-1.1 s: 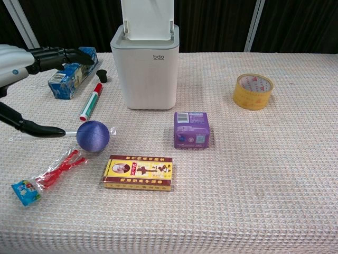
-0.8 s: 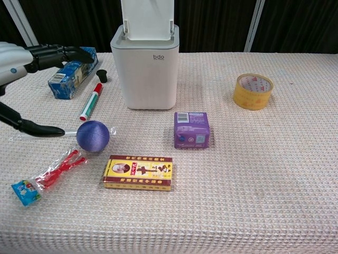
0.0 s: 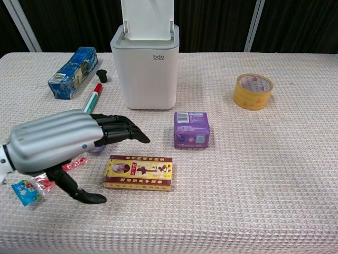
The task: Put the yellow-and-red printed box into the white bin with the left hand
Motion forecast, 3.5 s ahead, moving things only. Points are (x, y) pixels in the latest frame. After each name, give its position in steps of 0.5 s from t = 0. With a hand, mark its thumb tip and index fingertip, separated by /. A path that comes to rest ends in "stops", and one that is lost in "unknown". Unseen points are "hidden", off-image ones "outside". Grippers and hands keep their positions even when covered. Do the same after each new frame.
yellow-and-red printed box: (138, 173) (138, 173) (137, 176) (119, 125) (98, 17) (118, 11) hidden hidden
left robot hand: (106, 200)/(149, 141) (127, 194)/(168, 149) (127, 193)/(161, 160) (109, 146)/(143, 110) (93, 37)/(120, 2) (112, 26)/(131, 2) (114, 34)/(131, 3) outside

